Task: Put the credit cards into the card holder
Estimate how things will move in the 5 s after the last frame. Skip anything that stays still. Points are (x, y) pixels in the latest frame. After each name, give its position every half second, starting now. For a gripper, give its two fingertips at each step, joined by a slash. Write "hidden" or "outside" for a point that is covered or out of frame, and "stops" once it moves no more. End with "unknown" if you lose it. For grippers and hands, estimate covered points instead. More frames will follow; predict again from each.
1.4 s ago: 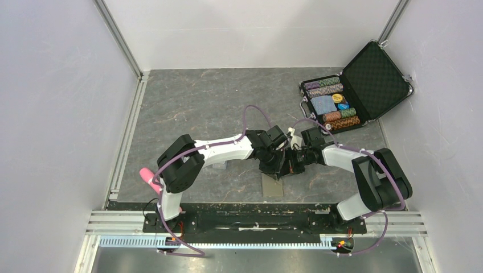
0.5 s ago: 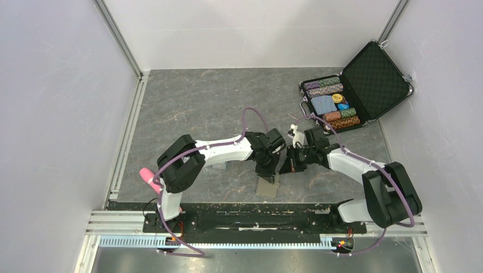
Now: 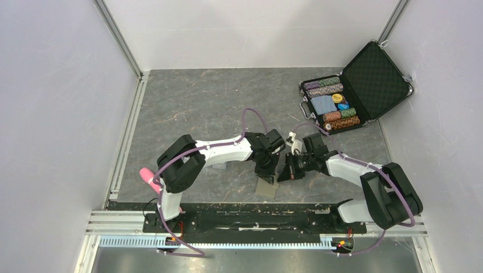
grey-beige card holder: (267, 186) (267, 186) (267, 186) (266, 186) (265, 186) (264, 185) (263, 183) (262, 183) (259, 183) stops
robot's left gripper: (272, 183)/(272, 183) (270, 183)/(274, 183) (267, 183)/(271, 184) (272, 183)/(272, 183) (270, 182)/(270, 182) (268, 181)/(268, 181) (269, 179)/(269, 179) (266, 179)/(266, 179) (263, 180)/(263, 180) (263, 180)/(263, 180) (260, 182)/(260, 182)
robot's right gripper: (278, 180)/(278, 180) (276, 182)/(276, 182) (276, 182)/(276, 182) (276, 182)/(276, 182) (276, 180)/(276, 180) (275, 176)/(275, 176) (275, 177)/(275, 177) (275, 178)/(275, 178) (274, 175)/(274, 175) (268, 175)/(268, 175) (265, 175)/(265, 175)

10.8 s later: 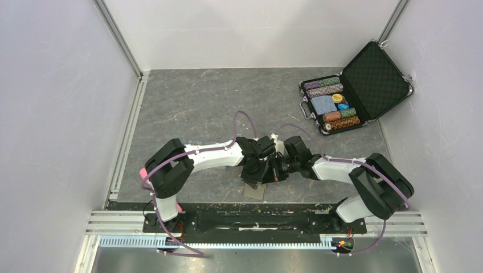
robot's left gripper: (256, 187)/(256, 187) (255, 187)/(255, 187) (254, 188)/(254, 188) (254, 188)/(254, 188) (256, 191)/(256, 191) (261, 191)/(261, 191) (261, 191)/(261, 191) (261, 192)/(261, 192) (261, 191)/(261, 191) (261, 188)/(261, 188) (261, 181)/(264, 180)

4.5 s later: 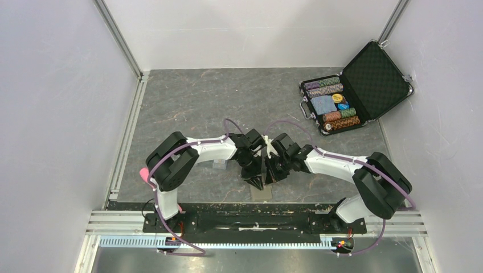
grey-beige card holder: (261, 188) (260, 183) (260, 183) (260, 183) (258, 183) (257, 183) (256, 183) (254, 184) stops
robot's left gripper: (261, 188)/(262, 188) (261, 180)/(265, 179) (262, 179)/(265, 178) (266, 178)/(267, 178) (263, 178)/(264, 178) (263, 178)/(263, 178) (262, 178)/(262, 178) (258, 180)/(258, 180) (257, 180)/(257, 180) (257, 180)/(257, 180) (252, 181)/(256, 181)

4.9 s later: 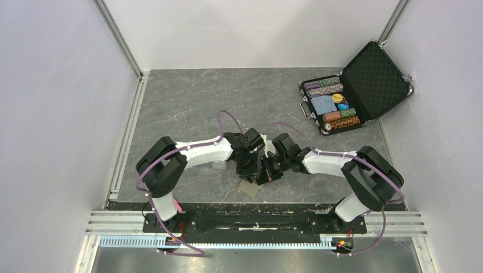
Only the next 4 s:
robot's left gripper: (252, 181)/(256, 181) (254, 181)/(254, 181) (254, 181)/(254, 181) (253, 181)/(253, 181) (253, 182)/(253, 182) (242, 169)/(261, 168) (218, 143)/(231, 135) (177, 137)/(196, 130) (174, 145)/(193, 142)
robot's right gripper: (258, 183)/(258, 183) (258, 183)/(258, 183) (258, 183)/(258, 183) (256, 182)/(256, 182) (256, 182)/(256, 182) (257, 170)/(269, 166) (283, 148)/(299, 149) (310, 140)/(332, 141) (319, 142)/(341, 142)

